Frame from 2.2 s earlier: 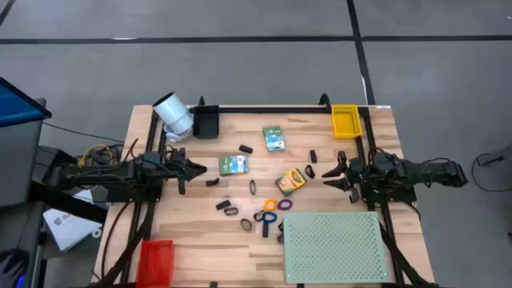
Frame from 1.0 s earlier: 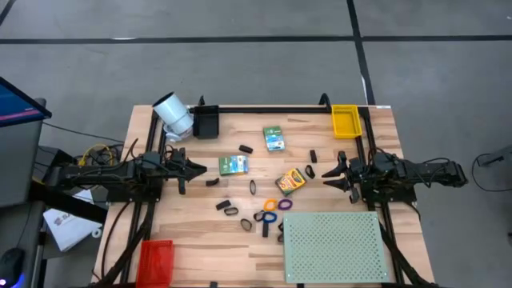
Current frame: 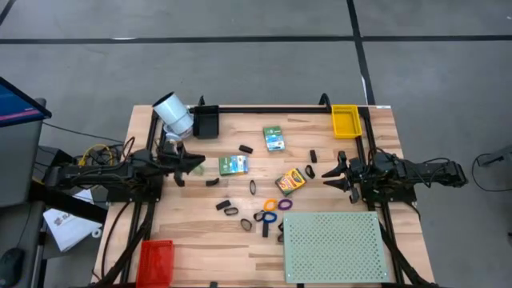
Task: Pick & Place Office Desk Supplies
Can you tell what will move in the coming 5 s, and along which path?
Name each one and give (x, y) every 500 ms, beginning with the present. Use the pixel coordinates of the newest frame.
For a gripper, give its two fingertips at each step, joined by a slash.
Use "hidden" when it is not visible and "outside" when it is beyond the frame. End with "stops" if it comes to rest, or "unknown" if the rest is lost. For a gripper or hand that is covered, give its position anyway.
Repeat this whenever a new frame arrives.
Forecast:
robot's left gripper: (205, 157)/(205, 158) (197, 145)/(196, 146) (201, 147)/(200, 147) (204, 150)/(204, 151) (202, 155)/(202, 156) (203, 154)/(200, 155) (221, 129)/(222, 138) (215, 127)/(219, 134) (224, 128)/(225, 135) (225, 133)/(226, 140) (226, 133)/(227, 140)
robot's right gripper: (323, 182)/(322, 177) (321, 168)/(322, 162) (321, 163)/(322, 157) (339, 146)/(336, 143) (348, 132)/(345, 131) (353, 131)/(349, 129) (321, 140)/(327, 136) (310, 153)/(320, 151) (307, 158)/(319, 156) (306, 157)/(317, 155) (312, 159)/(314, 158)

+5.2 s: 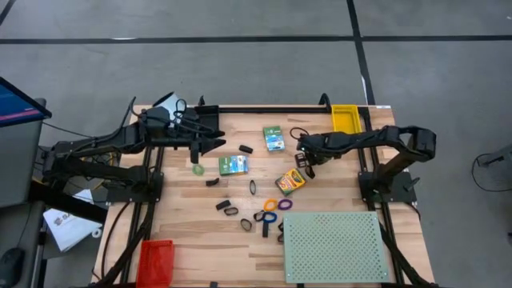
robot's left gripper: (226, 134)/(226, 141) (224, 159)/(224, 167) (242, 156)/(242, 163) (251, 156)/(251, 163) (250, 161)/(249, 169) (248, 167)/(246, 176) (244, 164)/(240, 173) (243, 167)/(239, 176) (242, 173)/(238, 181) (242, 172)/(238, 181) (241, 177)/(237, 185)
robot's right gripper: (311, 161)/(311, 161) (312, 155)/(312, 155) (339, 115)/(339, 115) (342, 115)/(342, 115) (348, 120)/(348, 120) (348, 125)/(348, 125) (351, 120)/(354, 123) (345, 115)/(353, 123) (318, 138)/(328, 138) (310, 164)/(322, 164) (304, 173)/(317, 171)

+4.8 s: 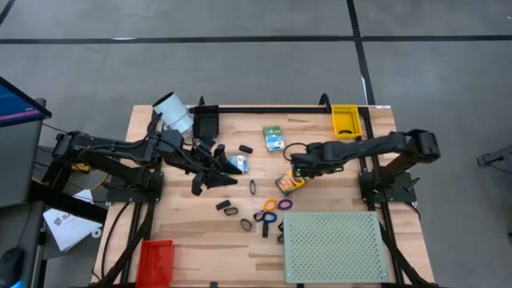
black hair tie: (310, 171) hidden hidden hidden hidden hidden hidden hidden hidden hidden (338, 126)
robot's left gripper: (242, 173)/(238, 182) (241, 180)/(236, 189) (241, 180)/(236, 188) (241, 177)/(237, 186) (242, 173)/(237, 182) (242, 171)/(237, 179) (242, 171)/(237, 179) (242, 171)/(237, 179) (242, 172)/(237, 180) (241, 175)/(236, 183) (239, 184)/(234, 191)
robot's right gripper: (306, 171)/(319, 169) (304, 173)/(317, 171) (310, 174)/(311, 173) (322, 129)/(322, 130) (338, 109)/(338, 109) (348, 117)/(348, 117) (354, 122)/(356, 122) (348, 120)/(354, 124) (343, 116)/(353, 123) (327, 113)/(339, 117) (273, 135)/(278, 131)

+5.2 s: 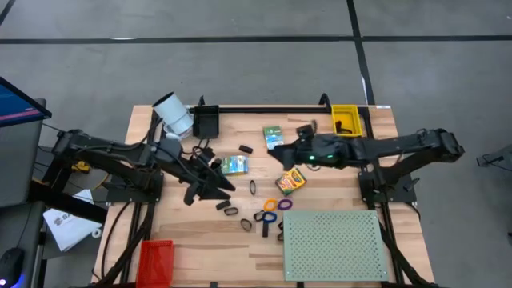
black hair tie: (223, 205) (223, 205) (223, 205) (226, 202) (229, 199) (246, 171) (269, 165) (271, 163) (273, 161) (276, 159) (278, 156)
robot's left gripper: (235, 191)/(230, 198) (215, 204)/(214, 214) (219, 203)/(220, 215) (223, 202)/(225, 210) (229, 199)/(229, 200) (247, 172)/(247, 172) (268, 165)/(268, 165) (272, 163)/(272, 163) (272, 162)/(272, 162) (272, 163)/(271, 163) (267, 169)/(264, 172)
robot's right gripper: (267, 153)/(274, 149) (270, 147)/(279, 139) (293, 135)/(303, 128) (294, 133)/(304, 127) (294, 134)/(305, 127) (287, 156)/(292, 140) (282, 162)/(285, 145) (281, 164)/(283, 146) (273, 162)/(274, 147) (274, 158)/(274, 156) (279, 151)/(279, 151)

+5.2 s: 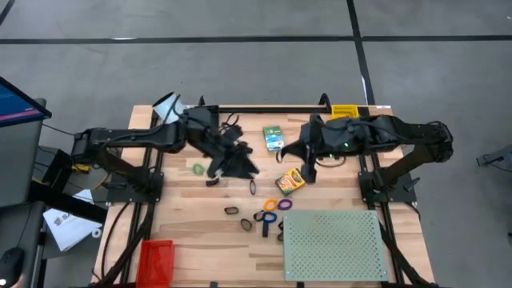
black hair tie: (279, 155) hidden (345, 101) (346, 105) (349, 111) (351, 111) (351, 112) (347, 122) stops
robot's left gripper: (258, 174)/(253, 179) (242, 163)/(238, 170) (241, 169)/(238, 176) (242, 170)/(238, 178) (237, 166)/(233, 173) (237, 166)/(232, 173) (237, 165)/(232, 173) (237, 167)/(232, 175) (237, 167)/(232, 175) (231, 166)/(233, 173) (241, 148)/(244, 156)
robot's right gripper: (284, 147)/(284, 147) (316, 106)/(316, 106) (343, 95)/(343, 95) (350, 105)/(350, 105) (353, 111)/(353, 111) (351, 112)/(356, 109) (349, 108)/(357, 106) (352, 108)/(355, 107) (347, 104)/(352, 102) (327, 96)/(337, 93) (318, 96)/(327, 94)

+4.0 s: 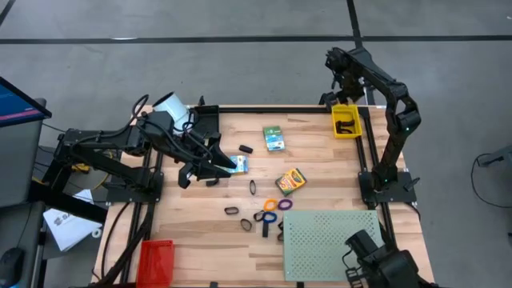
black hair tie: (246, 149) (246, 149) (246, 149) hidden hidden hidden hidden (273, 138) (276, 125) (277, 121) (277, 120)
robot's left gripper: (237, 167)/(232, 175) (231, 166)/(233, 173) (241, 148)/(244, 156) (240, 145)/(247, 153) (239, 140)/(246, 146) (241, 148)/(248, 152) (251, 152)/(251, 152) (273, 142)/(273, 142) (278, 122)/(278, 122) (281, 120)/(281, 120) (282, 119)/(282, 119)
robot's right gripper: (347, 104)/(352, 102) (327, 96)/(337, 93) (318, 96)/(327, 94) (314, 93)/(322, 92) (312, 91)/(320, 90) (310, 91)/(318, 90) (310, 92)/(317, 91) (297, 124)/(303, 117) (280, 135)/(288, 125) (279, 130)/(287, 120) (274, 126)/(282, 116)

